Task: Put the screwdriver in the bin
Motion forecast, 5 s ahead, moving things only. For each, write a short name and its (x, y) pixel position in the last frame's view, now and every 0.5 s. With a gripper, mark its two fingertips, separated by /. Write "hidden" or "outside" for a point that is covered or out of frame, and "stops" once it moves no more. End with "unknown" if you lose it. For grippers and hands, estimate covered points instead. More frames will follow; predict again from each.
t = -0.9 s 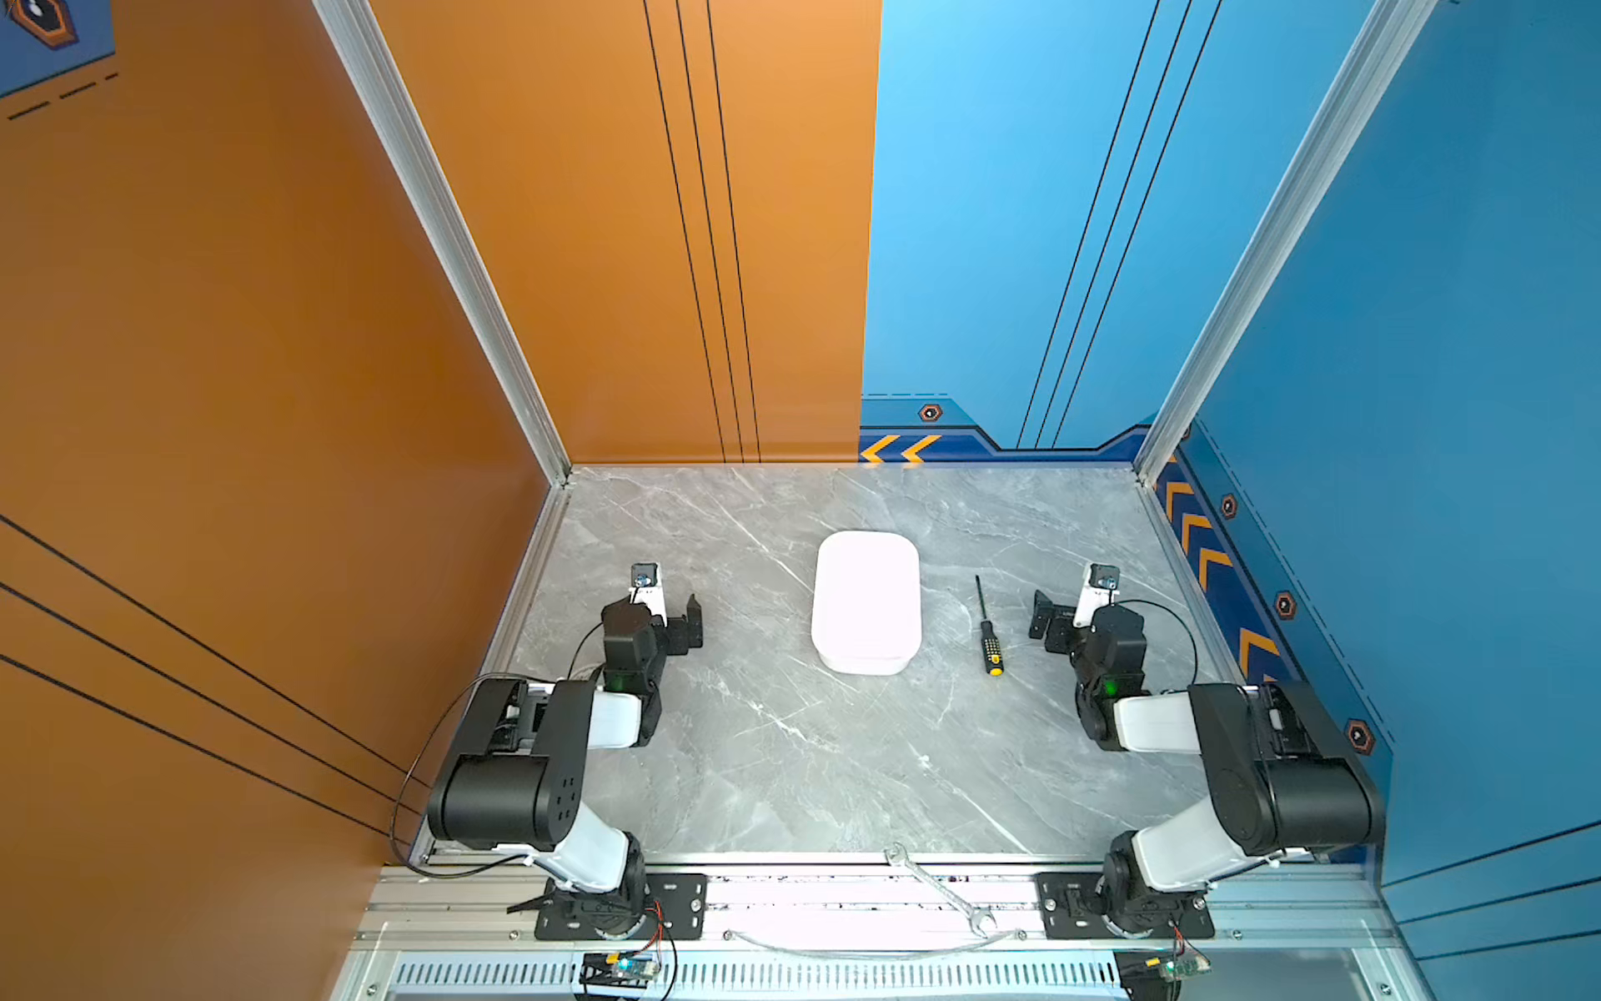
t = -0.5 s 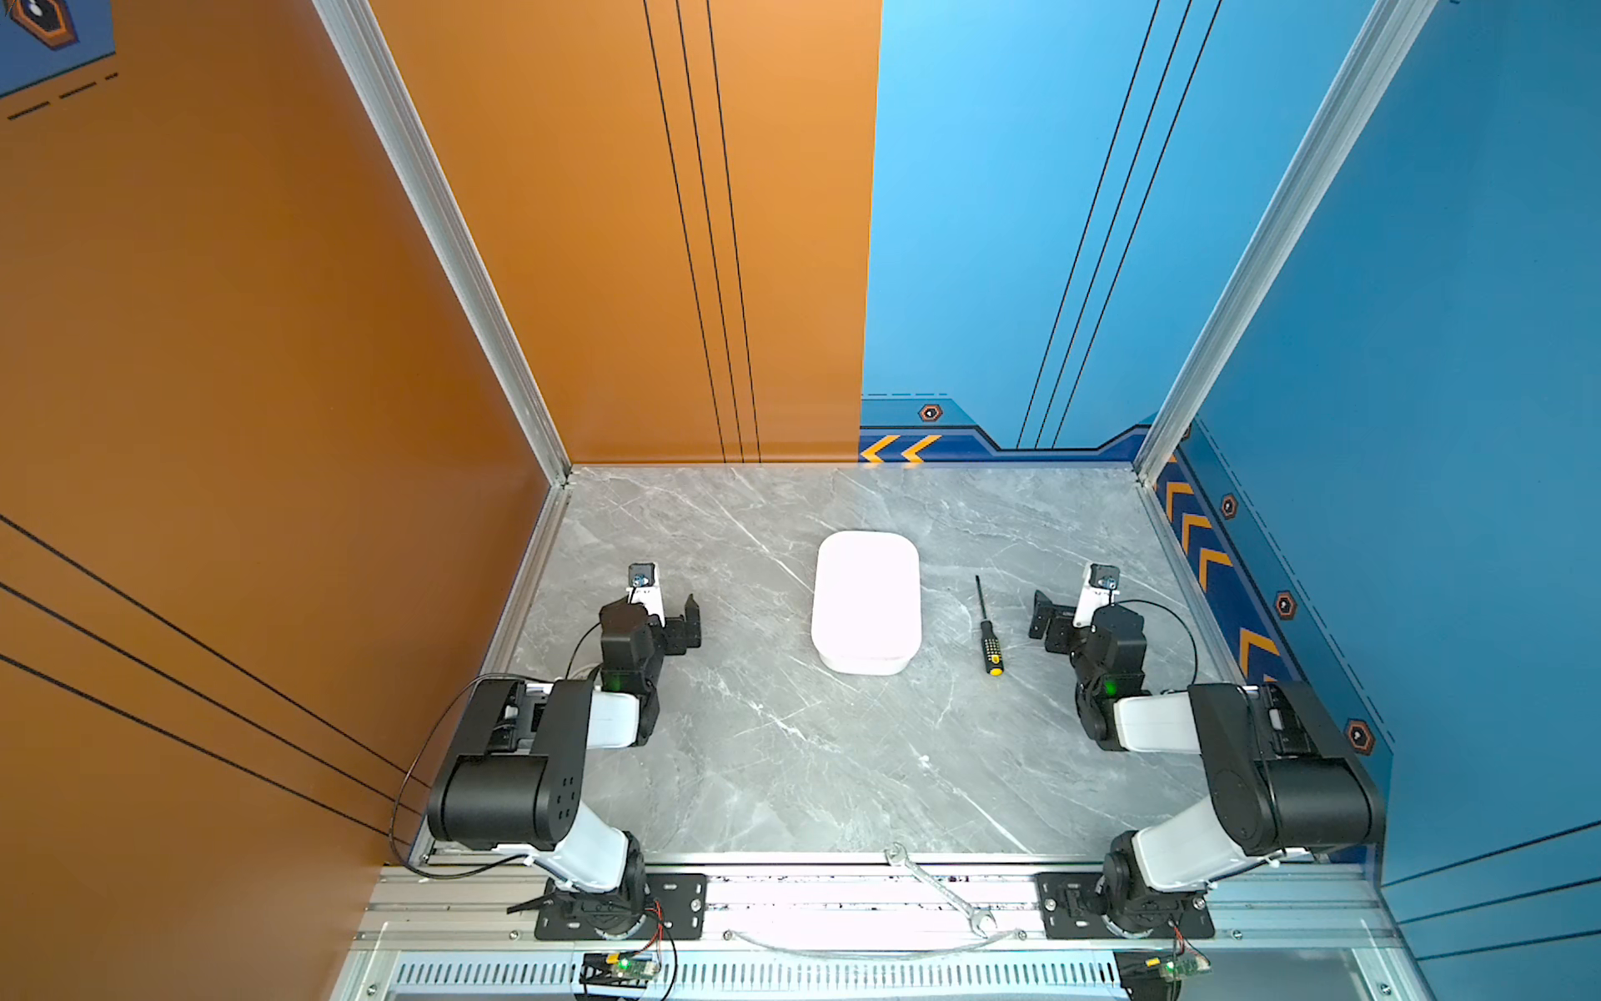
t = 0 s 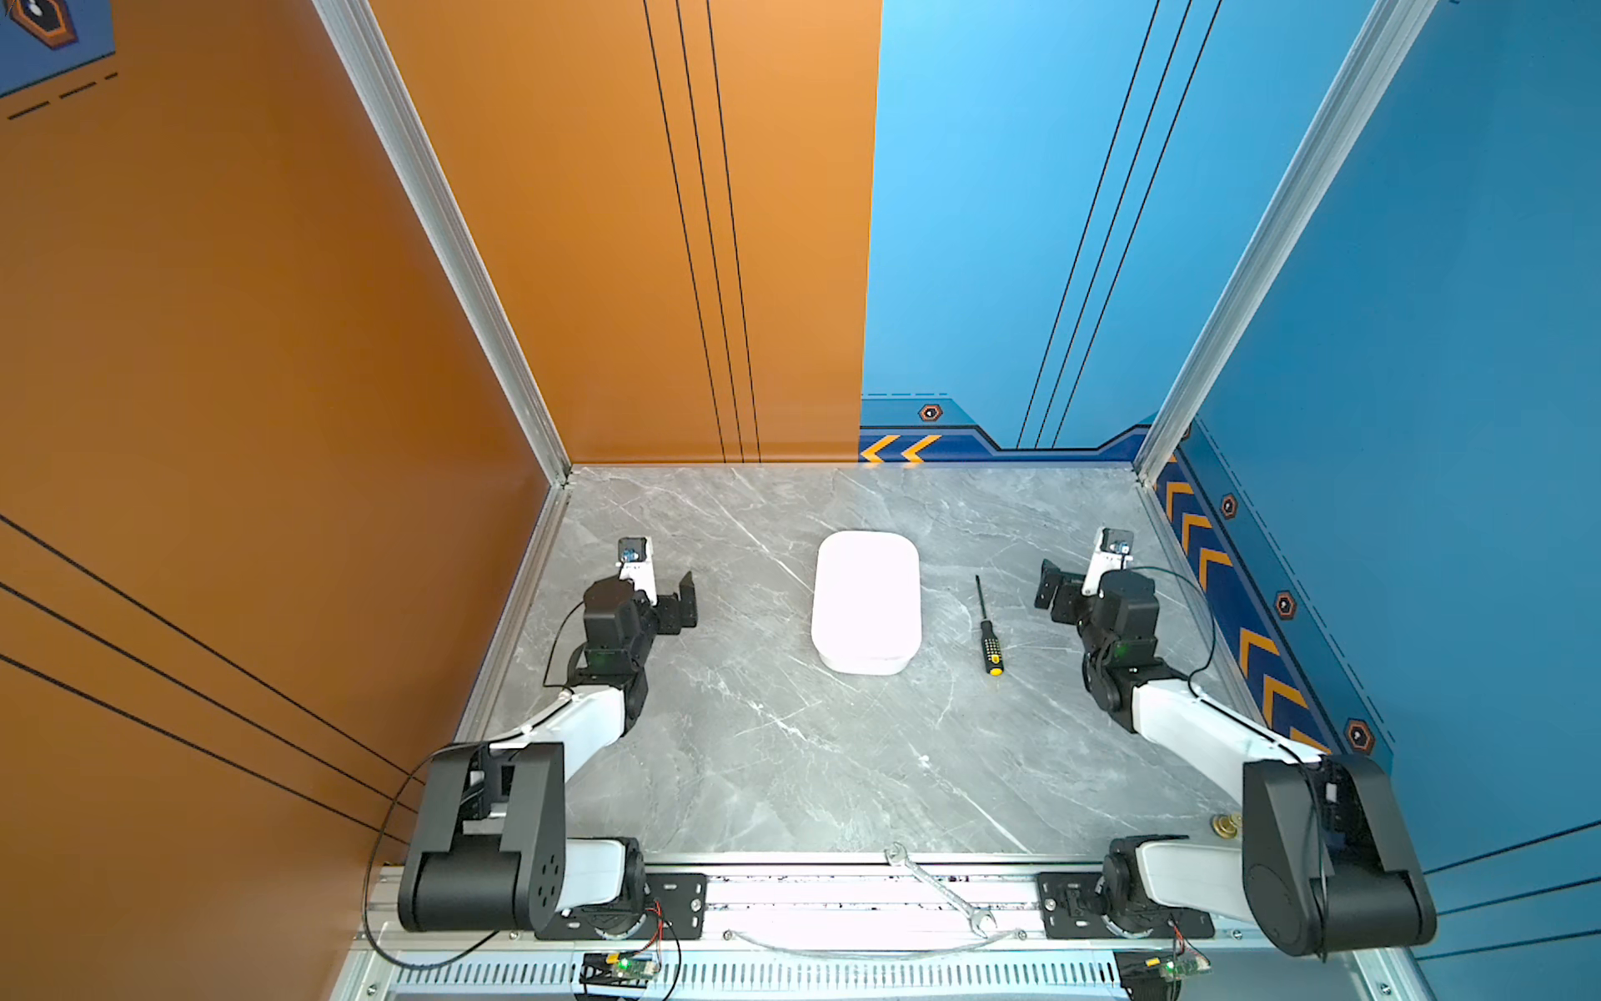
black and yellow screwdriver: (988, 631) (988, 631) (988, 631) (988, 631) (988, 630) (988, 629) (960, 579) (906, 568) (880, 591) (875, 600) (871, 605)
left gripper: (688, 571)/(695, 588) (756, 571)/(748, 596) (795, 581)/(791, 597) (820, 585)/(818, 598) (829, 584)/(826, 596) (834, 587)/(831, 597) (818, 573)/(815, 585) (804, 575)/(802, 586) stops
right gripper: (1043, 558)/(1041, 578) (981, 573)/(981, 596) (964, 605)/(966, 628) (962, 620)/(968, 640) (969, 618)/(979, 635) (974, 616)/(986, 632) (950, 572)/(961, 587) (896, 567)/(909, 578) (867, 591)/(883, 598) (863, 600)/(879, 608) (861, 605)/(878, 612)

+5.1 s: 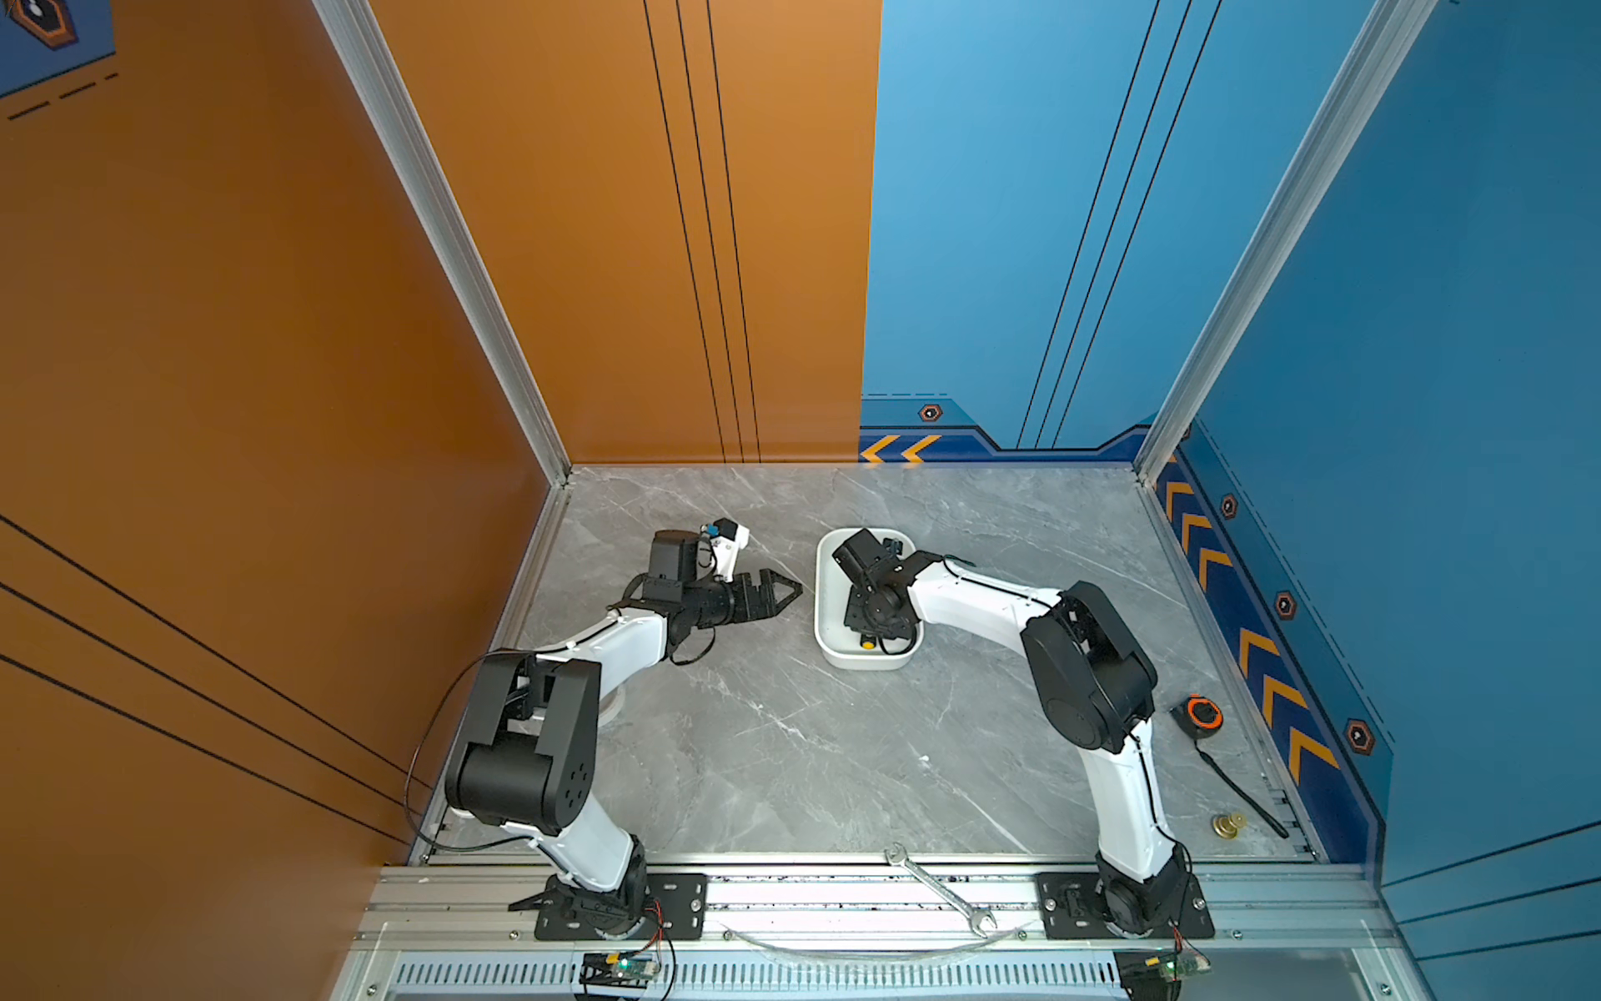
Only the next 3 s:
left gripper: (800, 583)/(798, 593) (800, 588)/(798, 598) (776, 563)/(768, 583) (725, 578)/(720, 598) (694, 582)/(695, 599) (695, 590)/(696, 607) (705, 601)/(705, 616)
right gripper: (861, 606)/(878, 613) (856, 606)/(878, 613) (868, 543)/(866, 566) (996, 577)/(997, 598) (1034, 612)/(1033, 631) (1030, 601)/(1029, 618) (1033, 593)/(1031, 611)

